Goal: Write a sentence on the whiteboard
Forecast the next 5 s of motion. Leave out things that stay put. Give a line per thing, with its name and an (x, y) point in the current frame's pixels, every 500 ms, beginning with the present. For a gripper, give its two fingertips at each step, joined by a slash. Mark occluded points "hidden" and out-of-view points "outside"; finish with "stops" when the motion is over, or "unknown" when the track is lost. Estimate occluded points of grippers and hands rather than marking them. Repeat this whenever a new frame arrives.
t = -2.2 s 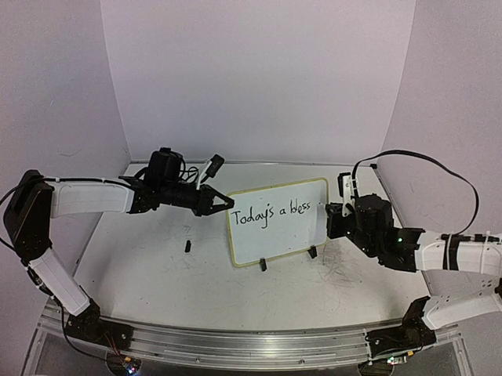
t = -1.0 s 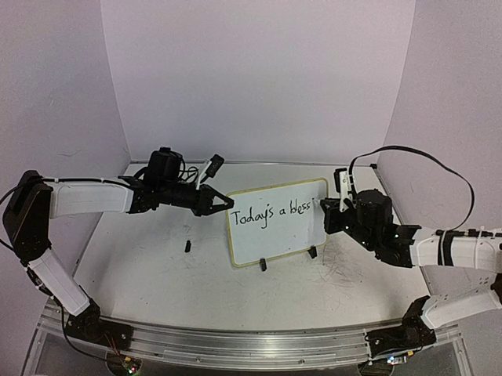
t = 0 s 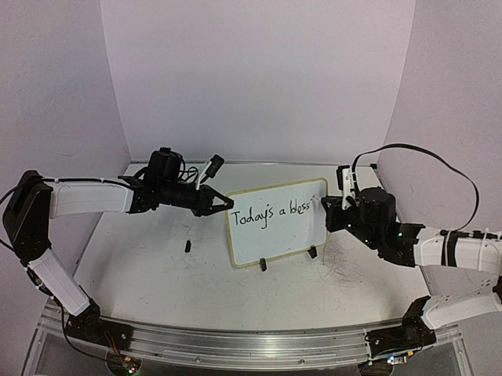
robot's right gripper: (323, 200)/(326, 199) (321, 204)/(324, 204) (321, 205)/(323, 204) (320, 208)/(322, 207) (322, 208)/(324, 207) (324, 206)/(326, 205) (323, 204)/(325, 203) (322, 205)/(324, 205) (322, 210)/(324, 209) (322, 209)/(324, 208) (323, 205)/(325, 204)

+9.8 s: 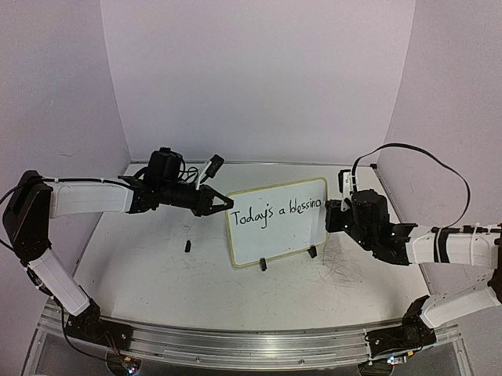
white marker pen: (333, 205) (332, 210) (331, 213) (333, 211) (337, 210) (338, 211) (347, 199) (351, 185) (347, 185) stops
robot's left gripper: (231, 204)/(232, 204) (231, 204)/(232, 204) (231, 204)/(232, 204) (231, 204)/(232, 204) (231, 203)/(232, 204) (231, 203)/(232, 204) (226, 199)/(230, 202) (188, 168)/(210, 172) (171, 228)/(189, 225) (183, 251)/(194, 250) (180, 249)/(188, 250)
robot's right gripper: (328, 203)/(330, 203) (327, 205)/(330, 204) (327, 212)/(329, 212) (323, 213)/(326, 213) (332, 208)/(334, 208) (330, 209)/(332, 209) (349, 198)/(351, 199) (344, 178)/(346, 178) (337, 181)/(339, 181) stops

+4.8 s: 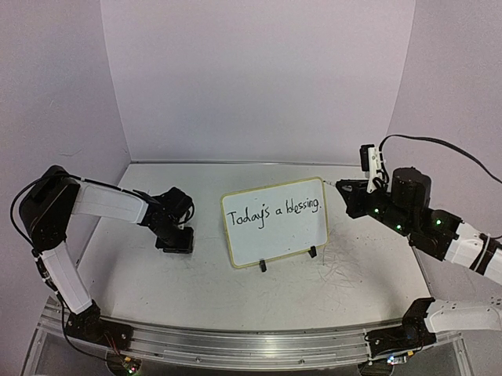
white marker pen: (346, 187) (344, 189) (343, 189) (343, 189) (341, 189) (315, 187) (279, 199) (265, 214) (262, 216) (259, 217) (248, 223)
black marker cap: hidden hidden hidden hidden hidden (202, 193) (232, 224) (236, 226) stops
robot's left gripper: (181, 250)/(190, 251) (181, 249)/(188, 250) (182, 247)/(191, 249) (187, 243)/(190, 244) (181, 232)/(184, 233) (197, 195)/(200, 198) (233, 230)/(233, 234) stops
robot's right gripper: (338, 184)/(340, 184) (336, 186)/(338, 185) (336, 186)/(338, 186) (336, 186)/(338, 186) (336, 186)/(338, 186) (307, 185)/(309, 185) (271, 200)/(272, 199) (259, 214)/(260, 214) (260, 215)/(260, 214) (256, 218)/(257, 217) (243, 222)/(244, 222)

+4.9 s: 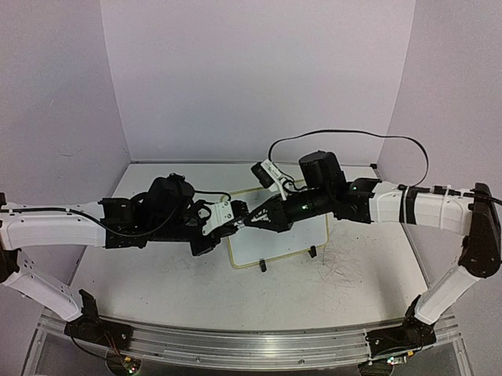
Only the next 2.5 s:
white marker pen: (249, 222) (244, 229) (270, 247) (294, 277) (299, 295) (299, 295)
black marker cap: (235, 228) hidden (257, 258) (277, 284) (280, 298) (280, 298)
robot's left gripper: (232, 228)/(233, 232) (224, 235)/(225, 238) (227, 218)/(236, 240) (202, 194)/(225, 213) (183, 189)/(211, 200) (153, 154)/(188, 157)
robot's right gripper: (245, 222)/(246, 221) (232, 230)/(233, 230) (260, 240)/(261, 239) (294, 278)/(296, 279) (310, 265)/(326, 270) (379, 165)/(404, 173)

